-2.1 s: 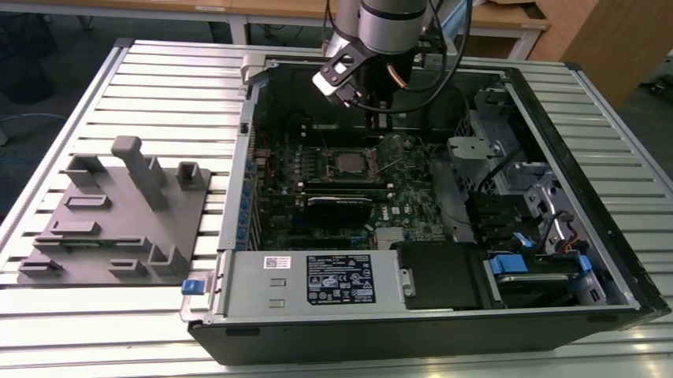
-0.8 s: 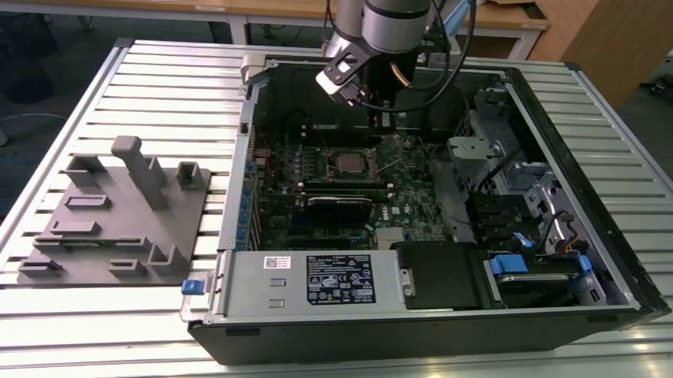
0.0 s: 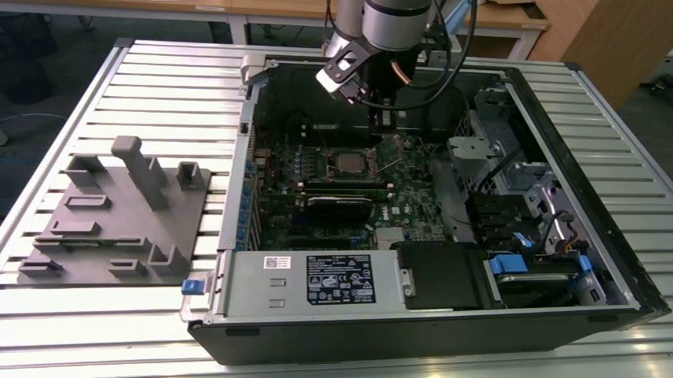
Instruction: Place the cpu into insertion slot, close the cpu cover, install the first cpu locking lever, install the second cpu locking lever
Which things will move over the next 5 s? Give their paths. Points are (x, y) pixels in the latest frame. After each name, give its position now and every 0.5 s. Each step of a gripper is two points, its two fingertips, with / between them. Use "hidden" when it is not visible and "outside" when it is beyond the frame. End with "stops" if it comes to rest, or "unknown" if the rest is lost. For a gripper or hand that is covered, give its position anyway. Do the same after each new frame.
gripper: (374, 146)/(374, 146) (374, 146)/(374, 146) (375, 146)/(375, 146) (376, 146)/(376, 146) (376, 145)/(376, 145) (377, 145)/(377, 145) (378, 145)/(378, 145) (382, 145)/(382, 145) (386, 145)/(386, 144) (391, 144)/(391, 144) (395, 144)/(395, 144)

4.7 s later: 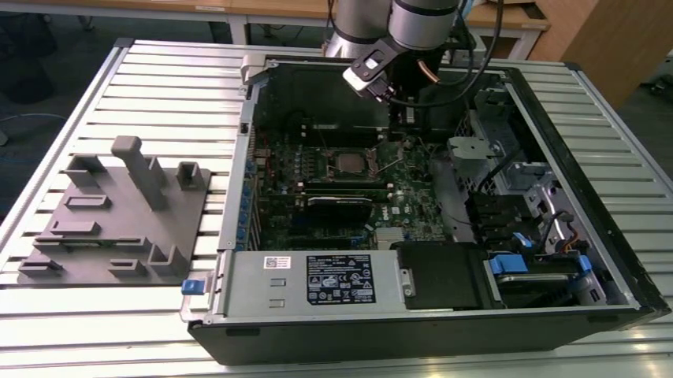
metal cpu socket cover: (388, 155) (388, 155) (388, 155) (388, 155) (388, 155) (388, 155) (388, 155) (388, 154) (387, 153) (382, 151) (375, 149)
gripper: (393, 144)/(393, 144) (396, 144)/(396, 144) (400, 144)/(400, 143) (405, 143)/(405, 143) (409, 143)/(409, 143) (411, 144)/(411, 144) (410, 148)/(410, 148) (410, 149)/(410, 148) (405, 149)/(405, 149) (398, 149)/(398, 149) (390, 149)/(390, 149)

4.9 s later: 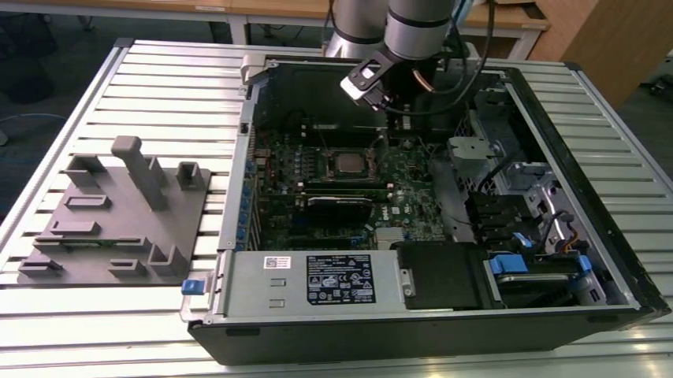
metal cpu socket cover: (376, 149) (371, 149) (366, 150) (361, 154) (356, 157) (351, 161) stops
gripper: (391, 149)/(391, 149) (383, 149)/(383, 149) (377, 149)/(377, 149) (370, 149)/(370, 149) (367, 149)/(367, 149) stops

